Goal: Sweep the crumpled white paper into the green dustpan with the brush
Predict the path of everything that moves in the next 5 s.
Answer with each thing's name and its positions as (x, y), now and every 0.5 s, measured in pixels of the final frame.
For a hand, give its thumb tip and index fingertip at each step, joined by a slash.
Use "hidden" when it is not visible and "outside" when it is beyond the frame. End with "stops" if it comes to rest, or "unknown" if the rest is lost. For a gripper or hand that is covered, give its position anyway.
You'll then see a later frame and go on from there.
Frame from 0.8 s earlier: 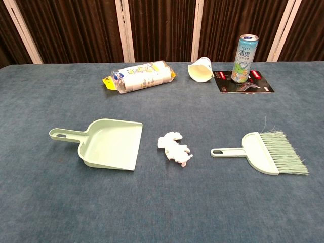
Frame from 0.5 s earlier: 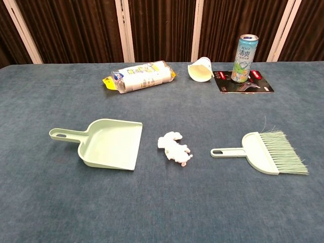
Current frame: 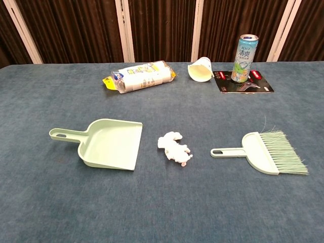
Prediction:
green hand brush: (266, 153) (266, 153) (266, 153) (266, 153) (266, 153) (268, 155) (260, 144) (246, 118) (248, 112) (250, 113) (253, 114)
left robot hand: outside outside outside outside outside outside outside outside (0, 81)/(2, 57) (31, 120)/(41, 100) (57, 142)/(68, 125)
right robot hand: outside outside (270, 117)/(262, 99) (243, 147)/(236, 129) (239, 160)/(234, 143) (236, 162)/(234, 148) (233, 143)/(233, 131) (232, 107)/(232, 94) (241, 98)/(245, 80) (246, 99)/(249, 79) (250, 100)/(253, 78)

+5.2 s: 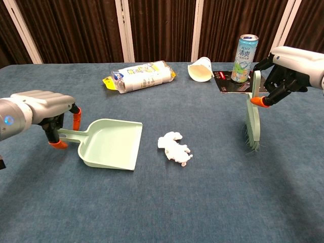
green dustpan: (105, 143) (115, 141) (123, 142) (131, 145) (142, 147) (147, 147) (144, 146) (142, 148) stops
green hand brush: (254, 114) (252, 116) (239, 122) (217, 125) (182, 129) (152, 111) (211, 109) (225, 108) (273, 88) hidden (293, 140)
crumpled white paper: (175, 149) (175, 149) (175, 149) (170, 150) (158, 152) (142, 151) (141, 150) stops
left robot hand: (66, 146)/(76, 130) (80, 138)/(87, 126) (88, 138)/(94, 126) (97, 141)/(103, 130) (108, 144)/(113, 132) (113, 144)/(118, 132) (110, 143)/(115, 132) (101, 147)/(117, 108) (68, 111)/(85, 68) (0, 84)/(15, 42) outside
right robot hand: (252, 100)/(255, 77) (250, 103)/(252, 80) (233, 108)/(234, 86) (210, 109)/(211, 89) (175, 109)/(179, 90) (149, 84)/(159, 64) (206, 91)/(212, 69) (223, 90)/(230, 66) (272, 73)/(280, 45) outside (306, 123)/(293, 73)

